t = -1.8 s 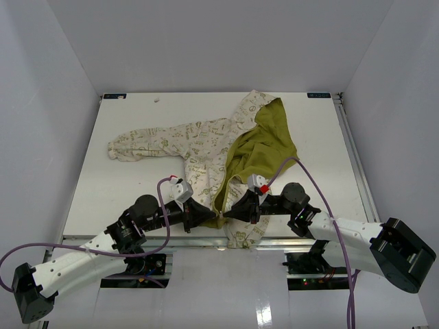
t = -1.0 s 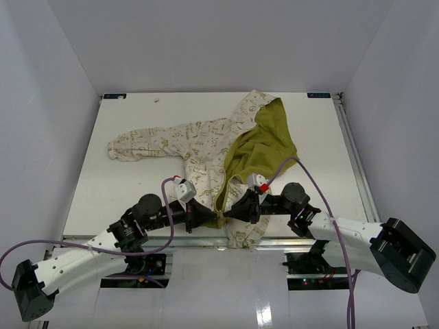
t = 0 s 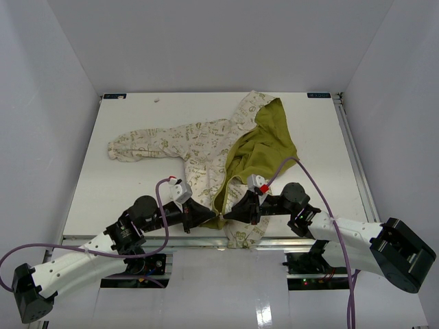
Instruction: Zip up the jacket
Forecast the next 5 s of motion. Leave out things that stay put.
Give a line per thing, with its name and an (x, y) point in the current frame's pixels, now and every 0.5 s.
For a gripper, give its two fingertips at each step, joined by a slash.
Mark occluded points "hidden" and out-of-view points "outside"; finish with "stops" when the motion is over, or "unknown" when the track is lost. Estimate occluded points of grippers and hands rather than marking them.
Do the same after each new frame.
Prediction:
robot's right gripper: (223, 215)/(223, 215) (223, 214)/(223, 214) (223, 215)/(223, 215) (223, 215)/(223, 215) (223, 215)/(223, 215) (224, 213)/(224, 213) (225, 214)/(225, 214) (225, 211)/(225, 211) (222, 208)/(222, 208) (221, 204)/(221, 200) (223, 195)/(230, 184)

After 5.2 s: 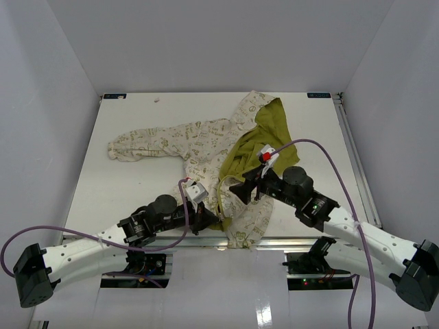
robot's right gripper: (229, 188)/(241, 176) (224, 192)/(237, 171) (228, 223)/(234, 202) (225, 234)/(227, 218) (226, 227)/(229, 215) (224, 227)/(226, 216) (223, 225)/(225, 214) (222, 220)/(223, 211) stops

